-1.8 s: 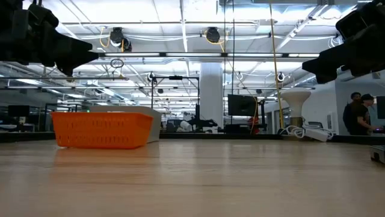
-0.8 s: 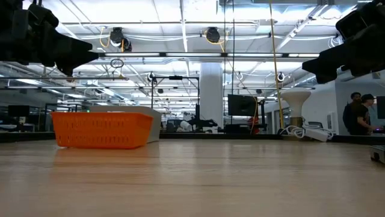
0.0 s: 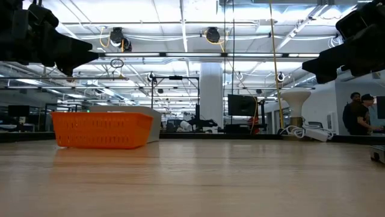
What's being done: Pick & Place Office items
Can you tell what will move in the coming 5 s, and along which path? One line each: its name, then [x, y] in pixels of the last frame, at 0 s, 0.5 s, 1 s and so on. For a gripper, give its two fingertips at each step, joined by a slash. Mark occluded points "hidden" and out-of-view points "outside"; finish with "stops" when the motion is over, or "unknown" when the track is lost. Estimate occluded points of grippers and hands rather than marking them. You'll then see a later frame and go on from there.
robot's right gripper: [325, 74]/[308, 82] [325, 74]/[308, 82] [325, 74]/[308, 82] [325, 74]/[308, 82] [325, 74]/[308, 82] [319, 45]/[304, 62] [303, 38]/[295, 55] [308, 22]/[297, 42] outside outside/[350, 63] outside

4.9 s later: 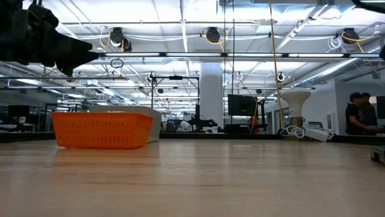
robot's right gripper: outside outside outside outside outside outside outside outside outside [372, 81]/[353, 91] [311, 16]/[304, 22]

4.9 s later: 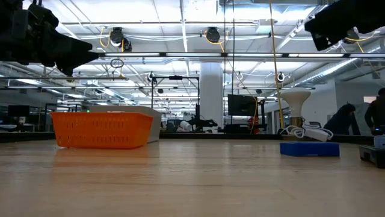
bright blue box: [310, 149] [310, 149] [310, 149] [310, 149] [288, 120] [265, 87] [260, 79] [259, 79] [257, 70] [256, 57] [255, 46]
robot's left gripper: [98, 56]/[92, 48] [98, 41]/[92, 30] [98, 40]/[92, 29] [94, 19]/[86, 2] [100, 33]/[93, 14] [120, 53]/[118, 34] [185, 65]/[192, 48] [213, 80]/[224, 67] [205, 98]/[220, 80] [221, 77]/[233, 45] [223, 69]/[235, 35]
robot's right gripper: [315, 17]/[306, 25] [300, 80]/[290, 84] [334, 140]/[301, 137] [327, 157]/[305, 153] [293, 130]/[283, 124] [260, 83]/[257, 77] [255, 82]/[254, 76] [256, 81]/[254, 74] [254, 73]/[252, 67] [253, 57]/[252, 51] [252, 48]/[251, 43]

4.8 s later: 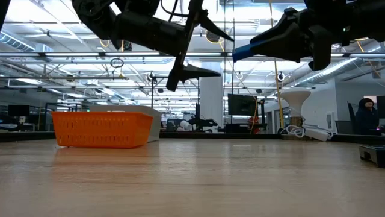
orange plastic basket: [102, 130] [102, 130] [102, 130] [102, 130] [102, 130] [102, 130] [102, 130] [102, 130] [100, 128] [96, 129] [93, 130]
bright blue box: [256, 48] [254, 44] [254, 44] [254, 42] [254, 40] hidden hidden [145, 48] [121, 92] [109, 125] [106, 136]
robot's left gripper: [222, 74]/[234, 41] [234, 70]/[245, 35] [258, 52]/[267, 19] [261, 43]/[266, 21] [263, 38]/[265, 30] [252, 17]/[253, 11] [205, 9]/[206, 3] [161, 44]/[161, 39] [137, 88]/[138, 85] [131, 104]/[133, 99] [137, 89]/[139, 80]
robot's right gripper: [253, 50]/[251, 45] [252, 45]/[251, 40] [252, 44]/[251, 40] [252, 45]/[251, 40] [252, 45]/[251, 40] [256, 34]/[255, 34] [274, 31]/[271, 34] [278, 35]/[275, 38] stops

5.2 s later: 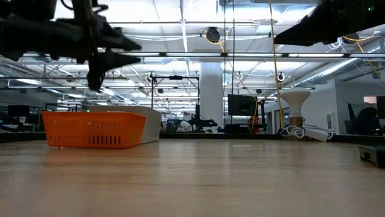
flat black box: [375, 156] [375, 156] [375, 156] [375, 156] [375, 156] [375, 156] [348, 154] [323, 152] [311, 149] [304, 148] [304, 148]
dark blue box: hidden hidden hidden hidden hidden hidden [369, 157] [364, 155] [354, 153] [345, 152] [359, 153]
robot's left gripper: [142, 59]/[142, 48] [113, 0]/outside [93, 38]/[88, 29] [90, 56]/[86, 50] [92, 45]/[87, 39] [93, 49]/[88, 43] stops
robot's right gripper: [279, 37]/[275, 40] [287, 24]/[282, 29] [291, 22]/[285, 28] [291, 21]/[285, 28] [327, 9]/[305, 26] outside/[357, 80] outside/[347, 137] [314, 131]/[290, 125] [331, 137]/[304, 134] [327, 140]/[303, 134] [338, 135]/[308, 133]

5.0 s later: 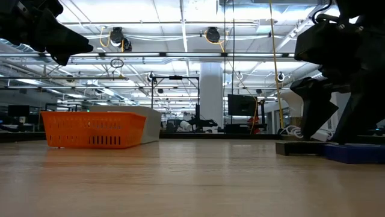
dark blue box: [359, 153] [359, 153] [359, 153] [361, 153] [364, 154] [368, 154] stops
light grey box: hidden hidden hidden hidden hidden hidden hidden [380, 142] [369, 134] [351, 119] [277, 79]
robot's right gripper: [338, 135]/[308, 133] [324, 127]/[299, 127] [330, 144]/[305, 141] [320, 136]/[297, 137] [340, 138]/[311, 140] outside/[370, 121] outside/[383, 147] outside/[372, 149] outside/[369, 145] [338, 116]/[320, 119] [263, 69]/[257, 76]

